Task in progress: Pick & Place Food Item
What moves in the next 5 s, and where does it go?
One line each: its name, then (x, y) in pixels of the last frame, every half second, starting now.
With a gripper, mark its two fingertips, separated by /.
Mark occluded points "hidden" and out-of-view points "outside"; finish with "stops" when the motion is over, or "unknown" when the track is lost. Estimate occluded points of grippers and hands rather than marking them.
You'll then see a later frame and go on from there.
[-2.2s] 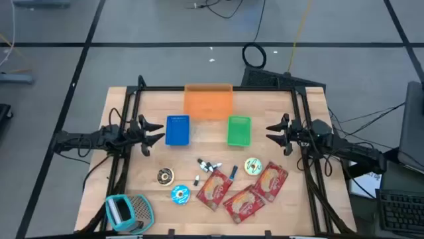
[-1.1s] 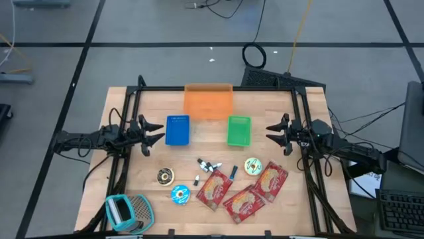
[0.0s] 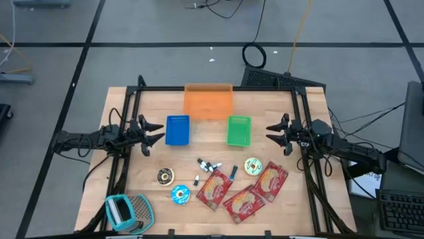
robot's right gripper: (265, 137)/(265, 131) (265, 137)/(265, 131) (265, 137)/(265, 131) (265, 137)/(265, 131) (267, 134)/(266, 130) (268, 130)/(266, 128) (265, 134)/(264, 131) (259, 141)/(260, 138) (275, 182)/(266, 172) (253, 165)/(256, 153) (255, 162)/(259, 152)

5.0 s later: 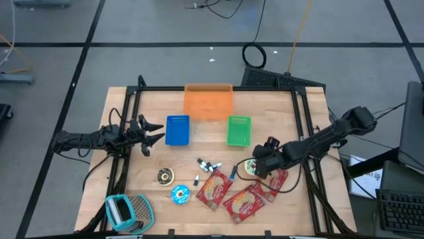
white donut with green drizzle: (253, 166) (253, 166) (253, 166) (247, 163) (242, 161) (238, 144) (237, 128) stops
robot's right gripper: (255, 162)/(259, 152) (253, 166)/(257, 156) (255, 165)/(257, 158) (255, 163)/(256, 158) (242, 161)/(243, 156) (237, 131)/(239, 126) (237, 125)/(240, 122) (239, 125)/(241, 121) stops

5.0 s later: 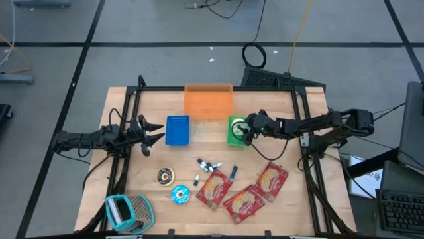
chocolate sprinkled donut: (166, 176) (166, 176) (166, 176) (166, 176) (166, 176) (166, 176) (166, 176) hidden hidden hidden (200, 137)
robot's left gripper: (164, 127)/(165, 134) (164, 127)/(165, 134) (164, 127)/(165, 134) (164, 127)/(165, 134) (163, 125)/(164, 132) (165, 130)/(164, 135) (165, 162)/(169, 168) (161, 167)/(165, 173) (164, 168)/(168, 174) (169, 171)/(170, 172) (193, 143)/(194, 144)
robot's right gripper: (239, 128)/(244, 121) (236, 127)/(240, 120) (231, 148)/(231, 140) (244, 180)/(238, 172) (266, 172)/(257, 165) (264, 158)/(259, 149) (264, 159)/(259, 149) (264, 159)/(259, 149) (264, 159)/(259, 150) (264, 159)/(259, 150) (261, 156)/(257, 147)

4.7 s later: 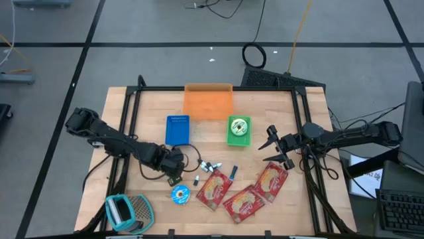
chocolate sprinkled donut: hidden (200, 137) (223, 127) (228, 129) (229, 129) (230, 129) (233, 128) (237, 126) stops
robot's left gripper: (176, 166)/(177, 167) (203, 128)/(203, 129) (224, 121)/(224, 123) (228, 124)/(229, 125) (228, 124)/(229, 125) (228, 125)/(229, 127) (225, 124)/(231, 134) stops
robot's right gripper: (264, 159)/(259, 150) (254, 146)/(253, 137) (247, 139)/(247, 131) (231, 137)/(233, 129) (227, 134)/(229, 126) (227, 132)/(228, 128) (228, 132)/(229, 129) (236, 125)/(237, 123) (241, 126)/(242, 124) stops

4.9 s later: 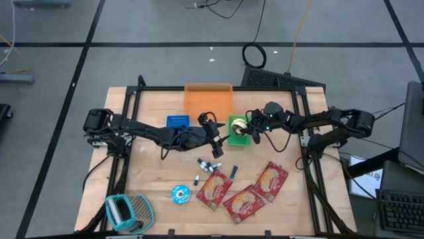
robot's left gripper: (225, 124)/(230, 134) (225, 124)/(230, 134) (225, 124)/(230, 135) (225, 124)/(230, 135) (225, 124)/(230, 135) (225, 124)/(230, 135) (224, 126)/(229, 136) (221, 157)/(222, 167) (186, 174)/(190, 183) (177, 180)/(180, 190) (178, 183)/(180, 194)
robot's right gripper: (240, 130)/(240, 128) (240, 127)/(241, 126) (240, 129)/(241, 124) (240, 126)/(242, 120) (239, 125)/(241, 119) (240, 122)/(243, 114) (243, 121)/(245, 114) (254, 142)/(249, 135) (275, 174)/(265, 167) (288, 187)/(276, 180) (288, 187)/(275, 180)

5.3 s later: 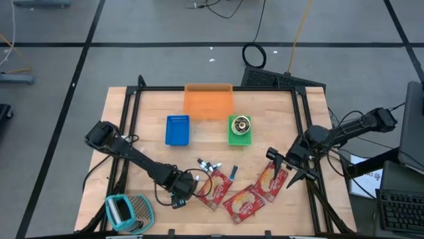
blue frosted donut: (180, 194) (182, 191) (193, 177) (204, 152) (200, 131) (192, 124) (207, 125) (226, 131) stops
robot's left gripper: (177, 184)/(179, 195) (178, 187)/(178, 191) (192, 171)/(192, 172) (214, 141)/(215, 143) (199, 121)/(200, 123) (187, 117)/(188, 119) (211, 119)/(212, 121) (228, 126)/(229, 128) stops
robot's right gripper: (287, 187)/(275, 180) (283, 189)/(271, 182) (270, 186)/(260, 177) (244, 163)/(242, 152) (242, 140)/(245, 131) (245, 136)/(248, 126) (239, 137)/(241, 128) (233, 140)/(237, 129) (229, 137)/(233, 126) (226, 134)/(231, 124) (227, 132)/(230, 126)

